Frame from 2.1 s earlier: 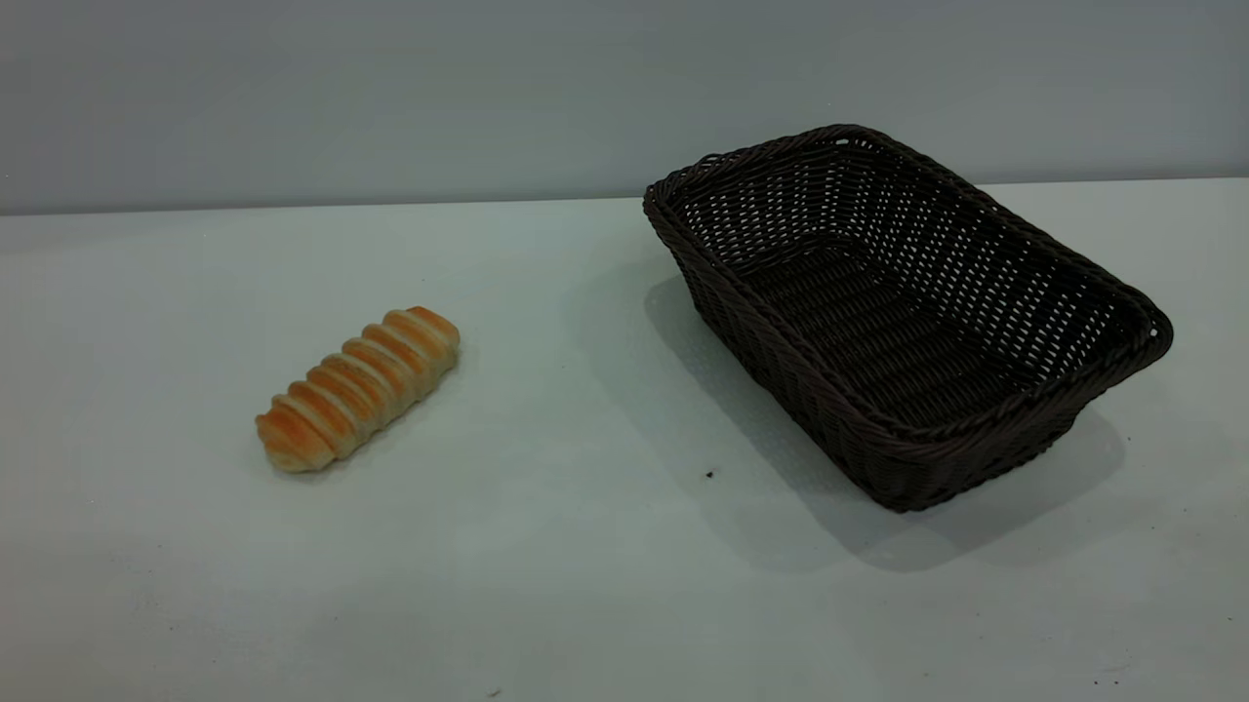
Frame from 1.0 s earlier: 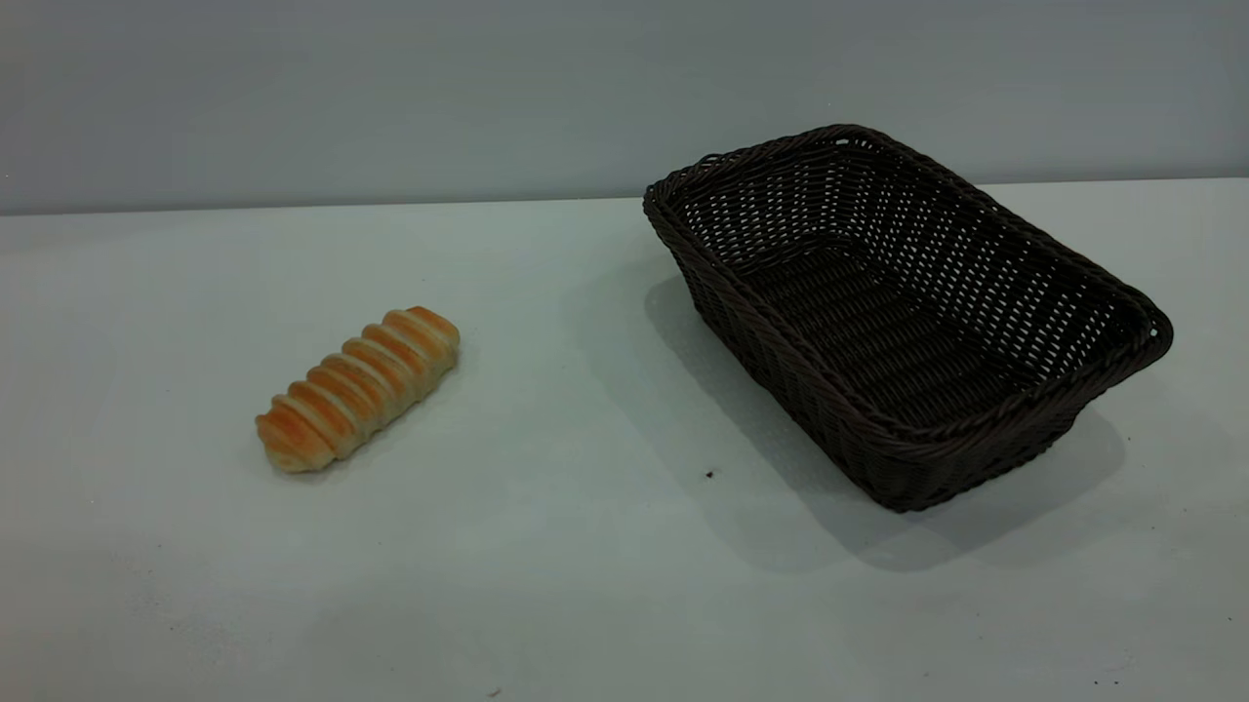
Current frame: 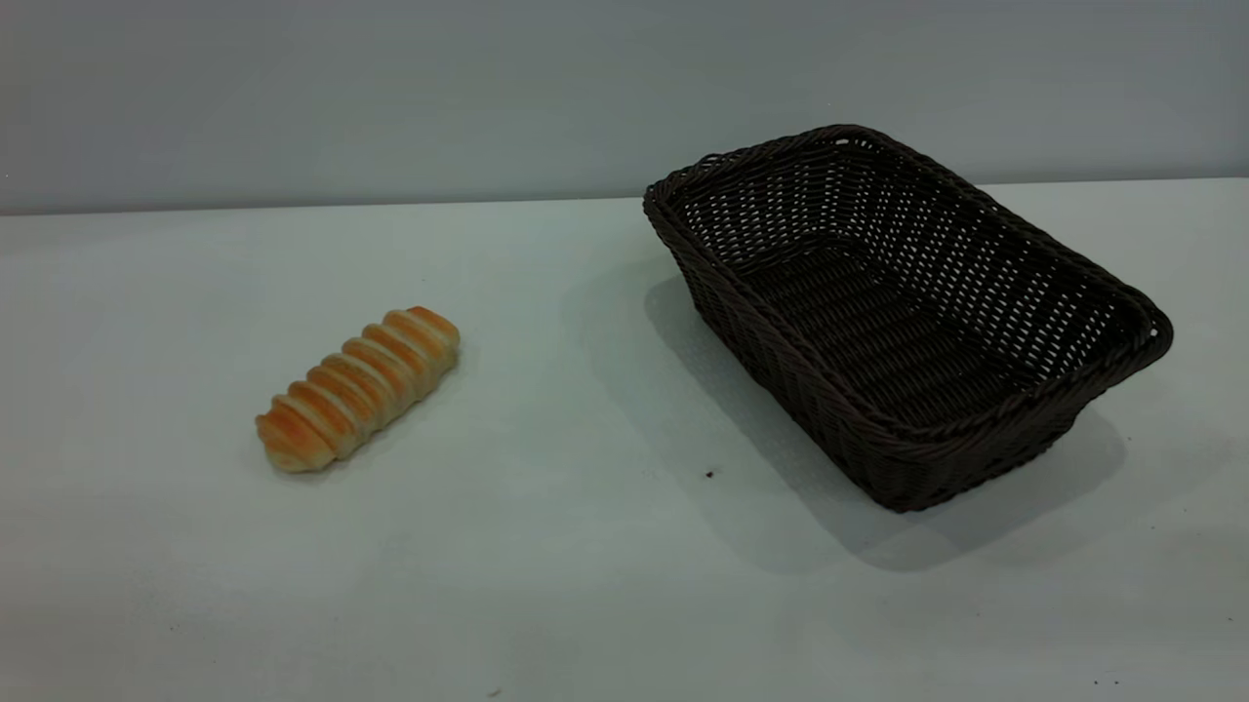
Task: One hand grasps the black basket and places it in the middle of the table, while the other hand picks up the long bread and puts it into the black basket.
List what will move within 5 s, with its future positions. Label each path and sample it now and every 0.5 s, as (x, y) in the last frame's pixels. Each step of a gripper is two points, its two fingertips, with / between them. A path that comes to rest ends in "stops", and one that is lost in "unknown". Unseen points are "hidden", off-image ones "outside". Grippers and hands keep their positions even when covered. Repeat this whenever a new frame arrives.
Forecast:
black wicker basket: (904, 318) (904, 318) (904, 318) (904, 318) (904, 318) (876, 329) (800, 358) (698, 400) (639, 420) (628, 421) (628, 421)
robot's right gripper: outside outside (1104, 261)/(1171, 301) (1017, 326)/(1097, 370) (1054, 362)/(1135, 412) (1029, 407)/(1072, 440) (1034, 330)/(1048, 335) (906, 382)/(917, 386) (833, 374)/(863, 385) (858, 309)/(923, 348) (1066, 210)/(1143, 224)

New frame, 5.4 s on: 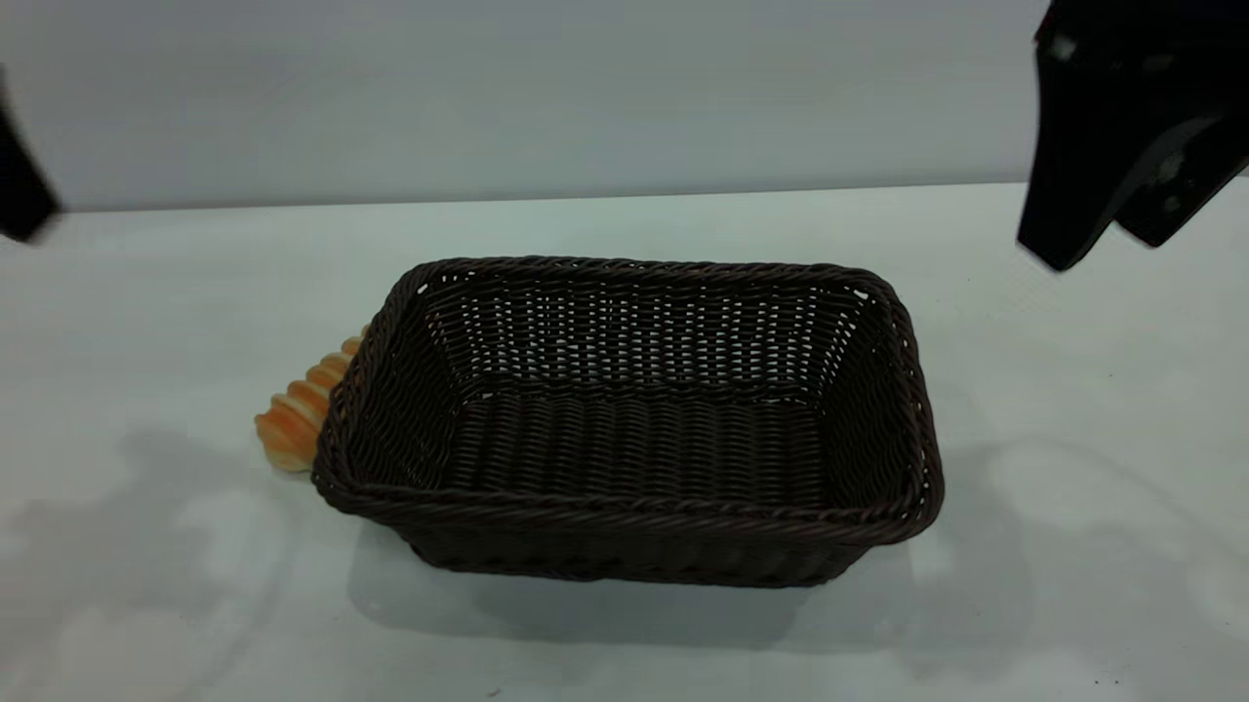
long ridged bread: (359, 388) (359, 388) (358, 389) (343, 389) (319, 338) (382, 201) (394, 322) (451, 415) (478, 439) stops
robot's left gripper: outside/(48, 222) (255, 300)/(277, 330) (312, 311)/(332, 343) (331, 397)/(351, 427) (252, 336)/(257, 339) (353, 138)/(356, 140) (385, 307)/(387, 309) (461, 346)/(469, 352) (388, 245)/(420, 261) outside outside
robot's right gripper: (1046, 251)/(1132, 230) (1033, 284)/(1117, 259) (1032, 282)/(1118, 257) (1029, 278)/(1114, 254) (1028, 277)/(1115, 255) (1024, 272)/(1112, 251) (1020, 269)/(1108, 247) (1019, 268)/(1107, 246) (1021, 270)/(1109, 248) (1049, 272)/(1139, 246) outside

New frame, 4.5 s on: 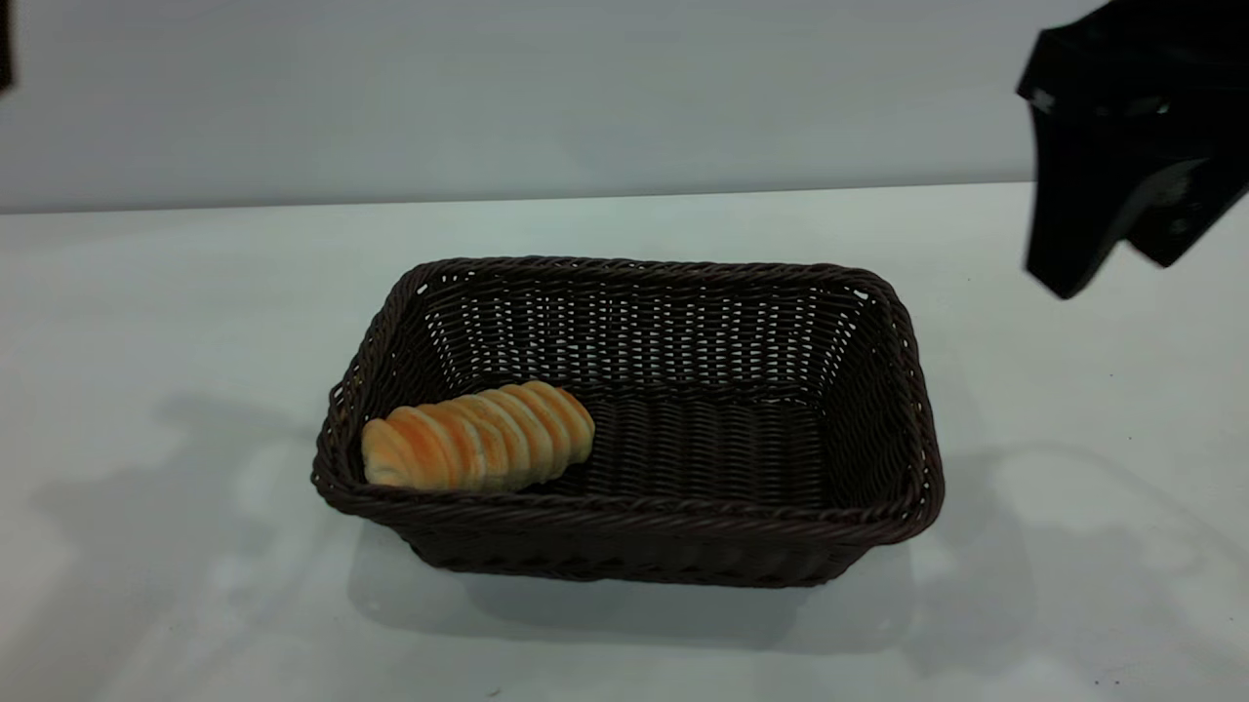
robot's right gripper: (1054, 271)/(1145, 244) outside outside outside outside outside outside outside outside outside outside

